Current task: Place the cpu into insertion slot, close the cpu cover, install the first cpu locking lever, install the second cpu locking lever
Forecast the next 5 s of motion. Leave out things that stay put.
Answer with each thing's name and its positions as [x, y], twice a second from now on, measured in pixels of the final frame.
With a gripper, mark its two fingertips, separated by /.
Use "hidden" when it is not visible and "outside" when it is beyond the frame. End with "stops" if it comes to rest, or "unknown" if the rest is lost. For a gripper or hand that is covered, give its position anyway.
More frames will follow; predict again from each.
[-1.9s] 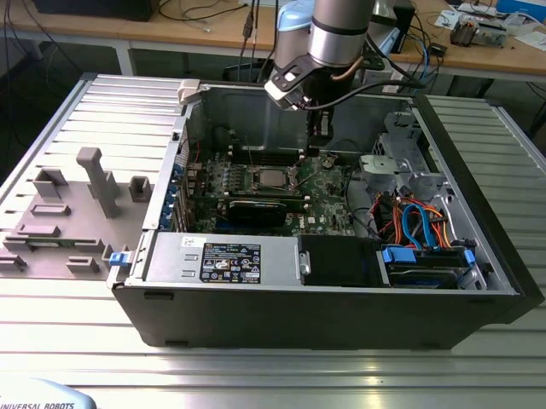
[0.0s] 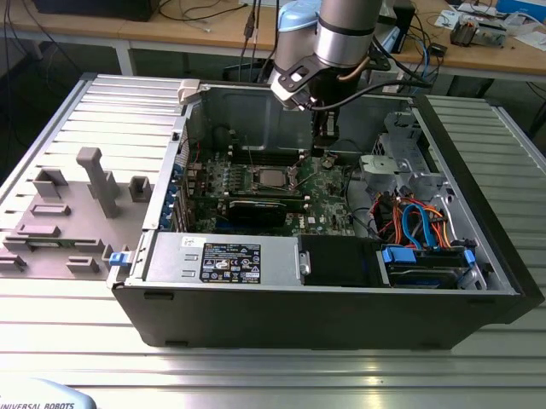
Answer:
gripper: [316, 155]/[316, 155] [316, 155]/[316, 155] [321, 156]/[321, 155] [324, 156]/[324, 155] [324, 156]/[324, 156] [325, 158]/[325, 158] [327, 162]/[327, 161] [325, 164]/[325, 164] stops

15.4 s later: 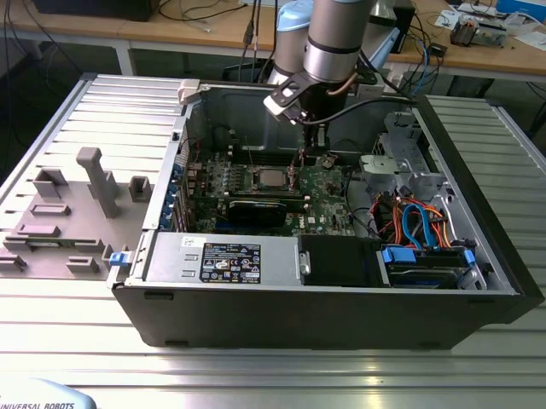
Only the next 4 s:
metal CPU socket cover: [295, 167] [295, 167] [294, 167] [294, 167] [293, 167] [293, 167] [291, 167] [284, 171] [273, 177]

